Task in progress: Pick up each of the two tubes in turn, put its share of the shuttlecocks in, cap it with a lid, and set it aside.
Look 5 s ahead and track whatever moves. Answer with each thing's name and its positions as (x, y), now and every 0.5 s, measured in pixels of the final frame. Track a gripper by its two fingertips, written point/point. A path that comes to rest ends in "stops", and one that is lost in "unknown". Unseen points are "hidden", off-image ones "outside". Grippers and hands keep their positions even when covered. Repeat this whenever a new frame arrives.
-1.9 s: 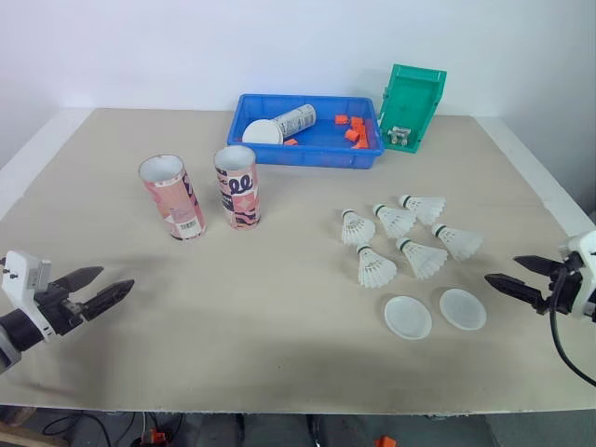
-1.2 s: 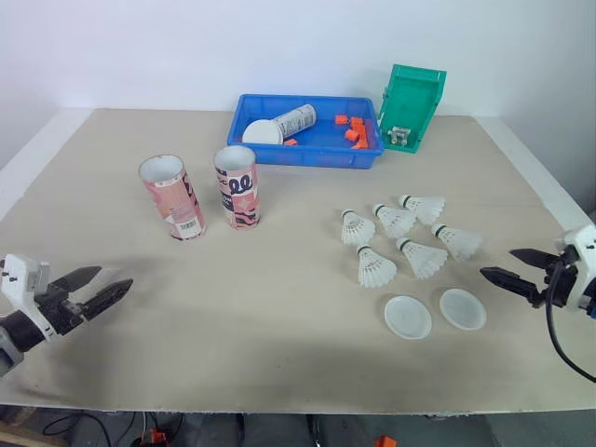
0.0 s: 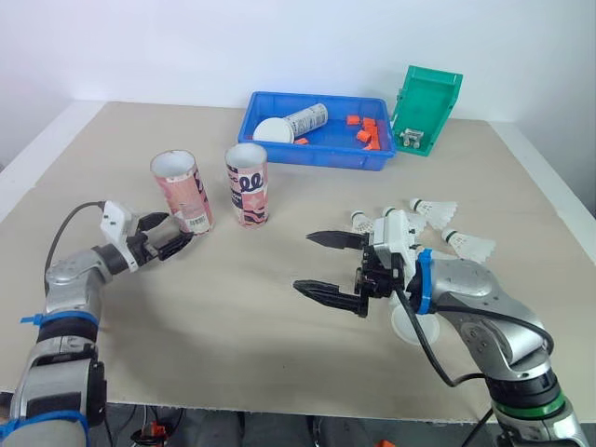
pink tube with cross pattern: (183, 193) (186, 192) (189, 192) (190, 202) (187, 228) (193, 252) (199, 267) (200, 268) (202, 270) stops
white shuttlecock: hidden hidden hidden (384, 269) (386, 269) (383, 269) (380, 268) (379, 263) (378, 243) (319, 227) (241, 237)
left gripper: (170, 214)/(194, 233) (178, 211)/(204, 227) (186, 208)/(215, 221) (193, 215)/(218, 232) (197, 239)/(209, 268) (191, 262)/(198, 294) (186, 275)/(192, 309) (187, 276)/(192, 310) stops
right gripper: (305, 237)/(292, 284) (310, 230)/(295, 277) (315, 224)/(297, 270) (328, 222)/(309, 266) (353, 227)/(333, 268) (371, 260)/(347, 293) (378, 278)/(348, 303) (373, 270)/(351, 283) (376, 258)/(370, 261) (332, 243)/(326, 247) (263, 245)/(259, 252)

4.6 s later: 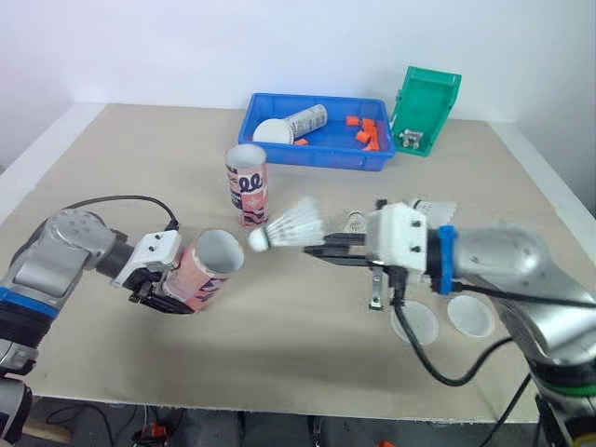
white shuttlecock: (289, 229) (229, 239) hidden hidden hidden hidden hidden hidden hidden hidden hidden
white shuttlecock: (359, 229) hidden hidden (355, 229) (358, 229) hidden hidden (234, 238) (232, 243) (229, 250) (226, 257)
left gripper: (189, 277)/(195, 312) (191, 277)/(197, 311) (191, 277)/(197, 312) (192, 283)/(198, 319) (194, 284)/(200, 319) (194, 284)/(201, 319) (197, 284)/(203, 319) stops
right gripper: (308, 244)/(303, 250) (251, 245)/(249, 252) (285, 203)/(284, 243) (354, 238)/(334, 254) (348, 235)/(332, 246) (339, 234)/(333, 239) (301, 239)/(296, 245) (263, 245)/(260, 250) (287, 253)/(279, 262) (352, 263)/(337, 277) (417, 273)/(394, 293)

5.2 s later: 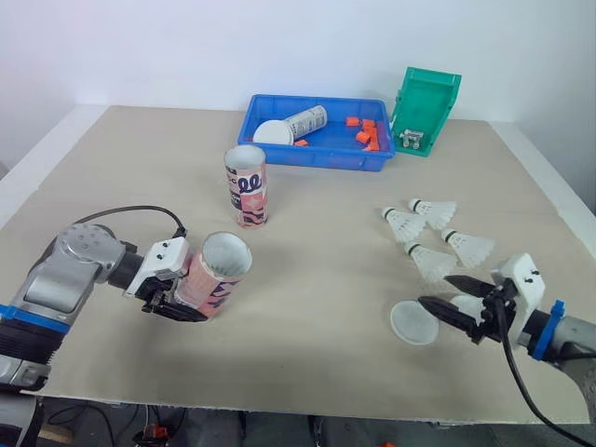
pink tube with cross pattern: (213, 275) (213, 275) (213, 275) (214, 274) (217, 272) (217, 272) (217, 272) (214, 272) (228, 262) (263, 254) (291, 261)
white shuttlecock: (432, 262) (415, 244) (397, 227) (348, 226) (250, 248) (230, 254) (229, 255) hidden (235, 245) (264, 237) (291, 245)
left gripper: (201, 284)/(208, 318) (201, 284)/(208, 318) (201, 284)/(208, 318) (203, 283)/(209, 318) (206, 282)/(213, 316) (206, 281)/(213, 316) (206, 281)/(212, 316) (205, 280)/(212, 314) (224, 272)/(231, 306) (268, 264)/(277, 295) (300, 268)/(309, 298)
right gripper: (443, 277)/(417, 299) (419, 259)/(401, 274) (395, 241)/(386, 249) (344, 232)/(345, 242) (252, 236)/(265, 264) (230, 242)/(240, 262) (224, 249)/(228, 255) (218, 247)/(222, 253) (279, 227)/(282, 232) (375, 248)/(380, 263) (402, 280)/(413, 310)

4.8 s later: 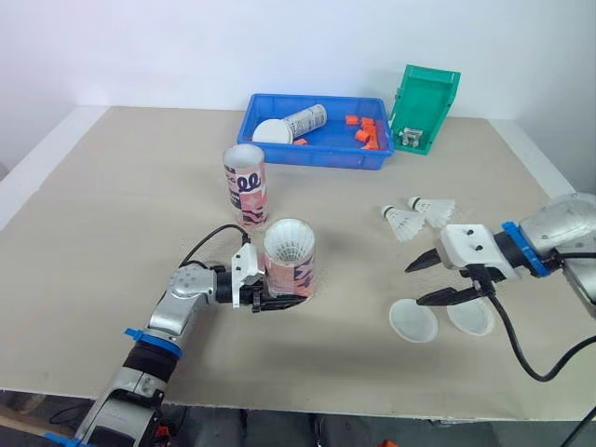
pink tube with lettering: (246, 186) (250, 187) (247, 188) (242, 189) (235, 189) stops
white shuttlecock: (403, 223) (406, 223) hidden hidden (394, 221) (392, 221) (390, 223) (387, 224) (386, 224) (386, 225) (391, 225)
round white plastic lid: (413, 320) (416, 321) (385, 292) (347, 260) (297, 228) (300, 235) (298, 243) (293, 244) stops
left gripper: (298, 268)/(307, 298) (303, 268)/(312, 298) (302, 270)/(309, 301) (300, 272)/(306, 303) (297, 273)/(302, 304) (297, 273)/(301, 304) (295, 274)/(299, 305) stops
right gripper: (405, 271)/(415, 302) (398, 293)/(410, 322) (370, 265)/(375, 282) (333, 235)/(334, 241) (278, 203)/(281, 210) (280, 211)/(286, 219) (271, 221)/(288, 240) (286, 208)/(295, 221) (283, 239)/(288, 246) (287, 233)/(294, 249) (324, 199)/(335, 254)

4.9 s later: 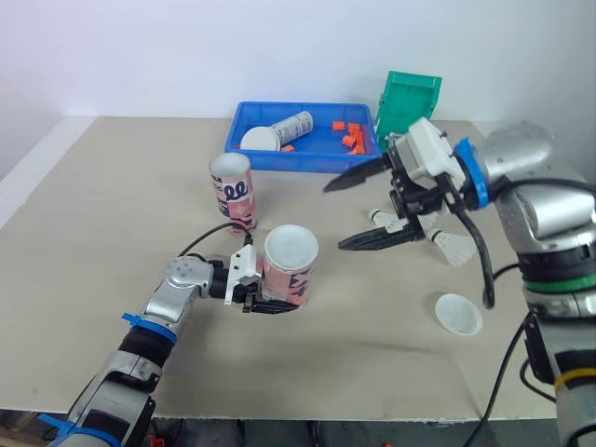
pink tube with cross pattern: (289, 266) (287, 265) (287, 265) (287, 265) (287, 264) (300, 248) (491, 159) (553, 186) (564, 222) stops
pink tube with lettering: (234, 193) (234, 192) (235, 191) (237, 189) (238, 188) (243, 187) (248, 186) (247, 187) stops
white shuttlecock: (390, 225) (392, 224) (395, 224) (397, 224) (399, 224) (403, 225) (408, 226) (406, 225) stops
round white plastic lid: (292, 247) (289, 242) (288, 242) (287, 243) (287, 243) (300, 224) (516, 124) (584, 150) (594, 188) stops
left gripper: (294, 276)/(299, 307) (292, 268)/(296, 312) (268, 265)/(273, 310) (245, 261)/(251, 308) (221, 258)/(228, 305) (247, 234)/(257, 282) (297, 209)/(312, 250) (323, 207)/(340, 245) (324, 212)/(342, 249) (300, 221)/(319, 255) (276, 229)/(295, 261)
right gripper: (322, 191)/(337, 246) (329, 234)/(328, 286) (313, 246)/(310, 293) (297, 259)/(292, 301) (281, 271)/(274, 308) (289, 251)/(282, 282) (476, 161)/(449, 182) (540, 185)/(508, 200) (556, 222)/(523, 234) (559, 231)/(523, 242) (563, 240)/(524, 250)

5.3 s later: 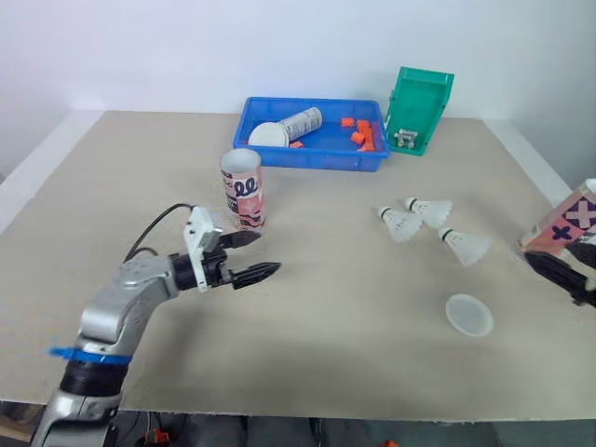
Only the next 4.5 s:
pink tube with cross pattern: (562, 223) (570, 226) (573, 237) (575, 239) (576, 240) (575, 238) (574, 238) (573, 237) stops
pink tube with lettering: (243, 190) (250, 187) (255, 187) (256, 187) (258, 186) (253, 185) (239, 202) (220, 240) (212, 272) (210, 277)
left gripper: (262, 235)/(281, 264) (212, 230)/(241, 245) (222, 216)/(250, 232) (243, 207)/(269, 224) (248, 199)/(275, 215) (245, 197)/(272, 211) (231, 211)/(252, 232) (210, 242)/(218, 277) (196, 271)/(202, 307) (194, 275)/(199, 312)
right gripper: (565, 246)/(524, 255) (390, 217)/(364, 245) (335, 230)/(313, 261) (332, 225)/(308, 258) (344, 218)/(316, 250) (366, 210)/(334, 236) (394, 214)/(360, 235) (421, 231)/(386, 250) (415, 231)/(381, 246) (397, 229)/(383, 234)

